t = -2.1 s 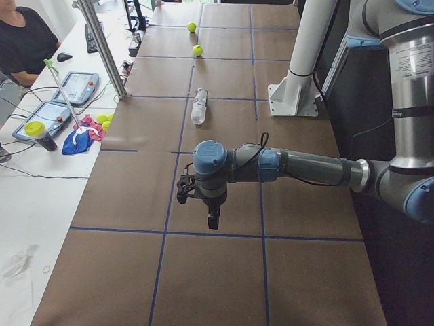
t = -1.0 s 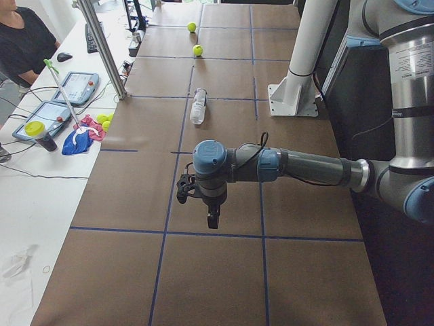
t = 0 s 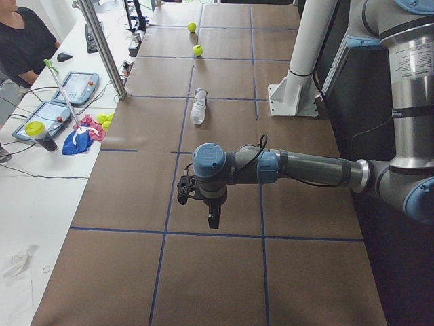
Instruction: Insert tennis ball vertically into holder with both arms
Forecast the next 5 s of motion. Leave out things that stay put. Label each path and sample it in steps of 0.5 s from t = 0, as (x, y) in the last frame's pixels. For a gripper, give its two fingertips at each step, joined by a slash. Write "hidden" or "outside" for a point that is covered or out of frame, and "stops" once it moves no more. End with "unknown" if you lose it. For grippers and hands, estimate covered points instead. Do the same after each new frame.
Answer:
robot's left gripper: (216, 224)/(218, 200) (210, 212)/(215, 189) (195, 184)/(206, 166) (185, 144)/(201, 132) (192, 109)/(208, 102) (198, 93)/(214, 91) (198, 88)/(214, 91) (197, 87)/(212, 92) (196, 90)/(210, 95) (195, 93)/(209, 98) (194, 96)/(208, 100)

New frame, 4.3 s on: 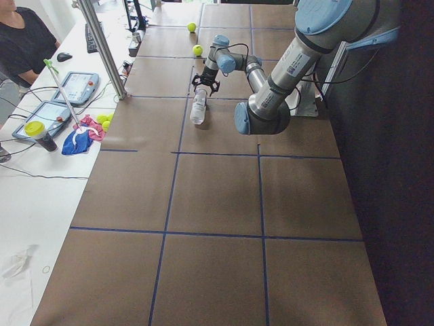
clear tennis ball can: (199, 107) (198, 107) (198, 107) (198, 107) (196, 98) (194, 89) (195, 76) (197, 70) (200, 73) (202, 75) (204, 78)
robot's left gripper: (195, 92)/(209, 96) (194, 95)/(208, 99) (194, 97)/(208, 101) (192, 97)/(206, 102) (193, 98)/(204, 103) (189, 82)/(200, 86) (186, 59)/(197, 59) (189, 56)/(200, 53) (192, 63)/(203, 58) (194, 68)/(204, 63) (197, 70)/(207, 65)
robot's right gripper: (230, 3)/outside (229, 2)/outside (229, 2)/outside (229, 2)/outside (229, 2)/outside (229, 2)/outside (228, 1)/outside (225, 2)/outside (222, 4)/outside (216, 8)/(213, 3) (208, 14)/(205, 8)

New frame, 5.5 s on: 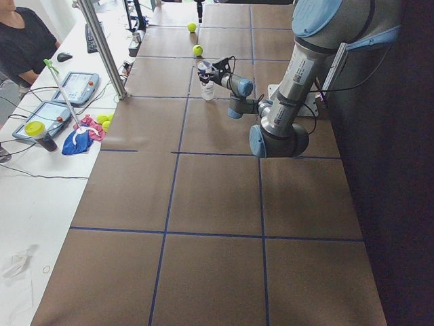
yellow tennis ball: (197, 50) (197, 50) (197, 50) (197, 50) (197, 50) (196, 49) (196, 48) (198, 45) (205, 46) (209, 51) (208, 54)
robot's right gripper: (202, 23)/(201, 18) (201, 34)/(201, 28) (202, 43)/(201, 36) (201, 51)/(200, 44) (200, 55)/(198, 48) (199, 56)/(197, 51) (195, 54)/(194, 49) (198, 50)/(198, 47) (204, 50)/(206, 49) (208, 56)/(210, 54) (208, 59)/(210, 57)

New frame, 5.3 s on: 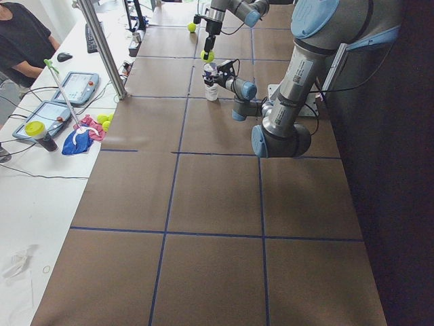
yellow tennis ball: (207, 56) hidden hidden hidden (211, 93) stops
robot's right gripper: (205, 61)/(208, 59) (205, 61)/(208, 58) (206, 60)/(209, 57) (202, 52)/(203, 47) (192, 41)/(192, 34) (187, 29)/(187, 20) (190, 24)/(189, 14) (192, 26)/(190, 17) (195, 30)/(191, 21) (196, 33)/(192, 24) (195, 33)/(191, 25)

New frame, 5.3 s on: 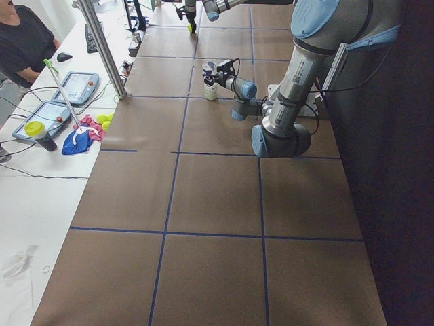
yellow tennis ball: (192, 27) (190, 27) (187, 27) (196, 37) (205, 47) (210, 53) (210, 57) (211, 71) (212, 83) stops
robot's left gripper: (203, 75)/(214, 69) (203, 75)/(214, 69) (203, 75)/(214, 69) (203, 74)/(214, 68) (203, 75)/(214, 68) (203, 75)/(214, 69) (203, 75)/(214, 69) (203, 75)/(214, 69) (203, 74)/(215, 67) (204, 66)/(216, 59) (199, 58)/(211, 50)
robot's right gripper: (195, 33)/(191, 26) (189, 31)/(186, 25) (188, 32)/(188, 29) (201, 44)/(203, 43) (207, 55)/(210, 55) (208, 58)/(210, 57) (208, 59)/(211, 58) (208, 58)/(212, 58) (205, 53)/(209, 53) (198, 37)/(202, 37) (196, 29)/(199, 29)

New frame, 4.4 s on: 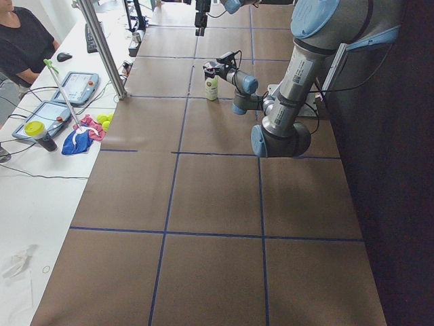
robot's left gripper: (204, 68)/(216, 60) (200, 58)/(212, 51) (186, 57)/(198, 47) (173, 72)/(184, 63) (155, 106)/(166, 95) (140, 146)/(151, 131) (140, 182)/(151, 163) (154, 220)/(161, 197) (181, 247)/(184, 221) (186, 246)/(188, 220) (187, 243)/(189, 217)
robot's right gripper: (198, 38)/(203, 38) (196, 29)/(200, 29) (195, 24)/(197, 24) (197, 22)/(198, 20) (199, 17)/(199, 14) (202, 11)/(202, 7) (205, 9)/(205, 4) (208, 9)/(208, 4) (211, 8)/(210, 3) (213, 5)/outside (215, 6)/(214, 0)

